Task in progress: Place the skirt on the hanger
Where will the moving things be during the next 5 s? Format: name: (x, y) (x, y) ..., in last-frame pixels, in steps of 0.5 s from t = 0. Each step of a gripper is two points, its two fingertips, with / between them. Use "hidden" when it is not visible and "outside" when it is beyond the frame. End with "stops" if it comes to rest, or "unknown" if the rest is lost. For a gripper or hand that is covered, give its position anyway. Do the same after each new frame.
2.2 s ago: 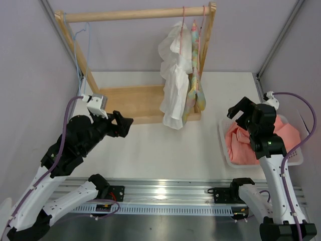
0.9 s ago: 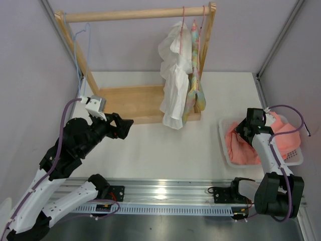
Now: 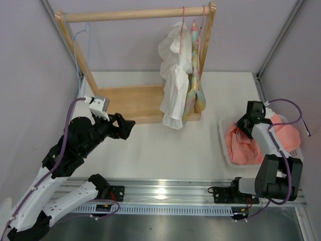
pink pleated skirt: (260, 140) (248, 127) (236, 113) (225, 110) (218, 120) stops
robot's left gripper: (119, 116)/(135, 121) (119, 116)/(135, 121) (117, 113)/(132, 117) (120, 112)/(135, 116) (169, 135)/(180, 140) (181, 139)/(192, 141) (183, 143)/(195, 145) (185, 139)/(196, 140) (182, 140)/(192, 141) (186, 145)/(195, 146) (181, 139)/(192, 139)
robot's right gripper: (241, 127)/(248, 133) (248, 124)/(248, 124) (259, 75)/(259, 75) (239, 68)/(239, 68) (214, 79)/(214, 79) (211, 80)/(211, 80) (211, 77)/(211, 77) stops

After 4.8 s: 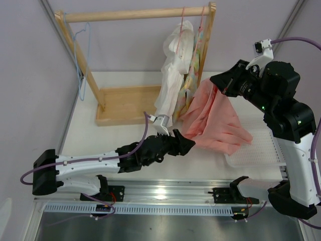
pink pleated skirt: (216, 120) (216, 120) (216, 120) (216, 120) (215, 120) (214, 121) (214, 121) (203, 120) (177, 109) (164, 85) (160, 81)
robot's left gripper: (183, 140)/(194, 142) (180, 139)/(192, 138) (178, 137)/(189, 135) (177, 138)/(187, 136) (175, 137)/(186, 135) (175, 137)/(185, 135) (177, 139)/(187, 137) (179, 126)/(179, 126) (137, 73)/(137, 73) (120, 51)/(120, 51) (123, 34)/(123, 34)
robot's right gripper: (212, 77)/(212, 77) (212, 78)/(212, 78) (212, 79)/(212, 79) (212, 79)/(212, 79) (212, 79)/(212, 79) (213, 79)/(213, 79) (212, 79)/(212, 79) (214, 77)/(214, 77) (205, 65)/(205, 65) (200, 43)/(200, 43) (194, 32)/(194, 32)

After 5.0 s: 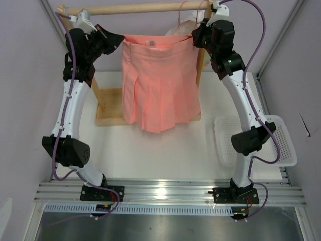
pink pleated skirt: (160, 80) (157, 85) (154, 117) (154, 123) (153, 124) stops
robot's left gripper: (123, 36)/(123, 36) (122, 64)/(122, 64) (126, 132)/(126, 132) (132, 145)/(132, 145) (131, 144)/(133, 143) (131, 144)/(134, 142) (130, 144)/(134, 142) (131, 144)/(134, 142) (131, 144)/(134, 142) (132, 147)/(135, 146) (134, 150)/(138, 149)
robot's right gripper: (194, 32)/(194, 32) (187, 66)/(187, 66) (192, 129)/(192, 129) (192, 147)/(193, 147) (183, 151)/(194, 149) (180, 156)/(191, 149) (181, 153)/(192, 147) (183, 153)/(194, 147) (183, 151)/(195, 146) (186, 147)/(190, 145) (182, 142)/(182, 142)

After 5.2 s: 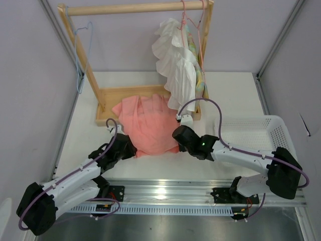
robot's left gripper: (131, 151)/(136, 149) (127, 156)/(133, 154) (127, 149)/(134, 147) (129, 150)/(132, 149) (126, 153)/(131, 151) (127, 152)/(133, 152) (129, 153)/(136, 152) (129, 153)/(137, 153) (127, 153)/(136, 152) (128, 145)/(129, 145) (134, 143)/(134, 143)
robot's right gripper: (181, 142)/(181, 142) (178, 143)/(178, 143) (176, 145)/(176, 145) (177, 138)/(177, 138) (177, 134)/(177, 134) (179, 128)/(179, 128) (178, 125)/(178, 125) (179, 123)/(179, 123) (178, 123)/(178, 123) (178, 123)/(178, 123) (178, 131)/(178, 131)

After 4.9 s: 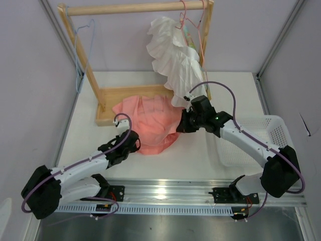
pink pleated skirt: (150, 123) (154, 122) (155, 123) (155, 129) (154, 129) (155, 130) (155, 130) (155, 129) (154, 126) (159, 123) (164, 123)
robot's left gripper: (134, 143)/(134, 143) (142, 132)/(142, 132) (140, 127)/(140, 127) (129, 136)/(129, 136) (125, 139)/(125, 139) (126, 140)/(126, 140) (126, 140)/(126, 140) (126, 140)/(126, 140) (136, 136)/(136, 136) (143, 125)/(143, 125) (133, 113)/(133, 113)
robot's right gripper: (178, 130)/(178, 130) (180, 134)/(180, 134) (182, 139)/(182, 139) (174, 161)/(176, 160) (167, 156)/(179, 152) (161, 159)/(173, 150) (166, 168)/(176, 157) (164, 158)/(168, 153) (177, 138)/(177, 138) (191, 120)/(191, 120) (198, 111)/(198, 111)

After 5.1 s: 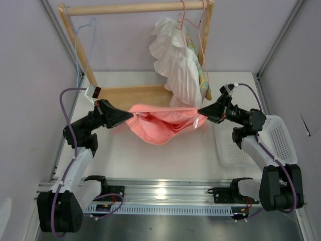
pink pleated skirt: (165, 124) (164, 124) (160, 121) (155, 132) (156, 141) (155, 141) (154, 141) stops
robot's left gripper: (132, 113)/(132, 113) (131, 107)/(131, 107) (125, 92)/(125, 92) (132, 124)/(132, 124) (134, 145)/(134, 145) (124, 137)/(129, 134) (123, 131)/(129, 130) (116, 111)/(123, 111) (73, 63)/(88, 57) (64, 50)/(79, 42) (77, 49)/(88, 44)
robot's right gripper: (198, 111)/(198, 111) (200, 104)/(200, 104) (186, 90)/(186, 90) (183, 129)/(183, 129) (180, 143)/(180, 143) (180, 145)/(180, 145) (178, 140)/(178, 140) (176, 141)/(176, 141) (174, 142)/(174, 142) (171, 142)/(171, 142) (170, 143)/(170, 143)

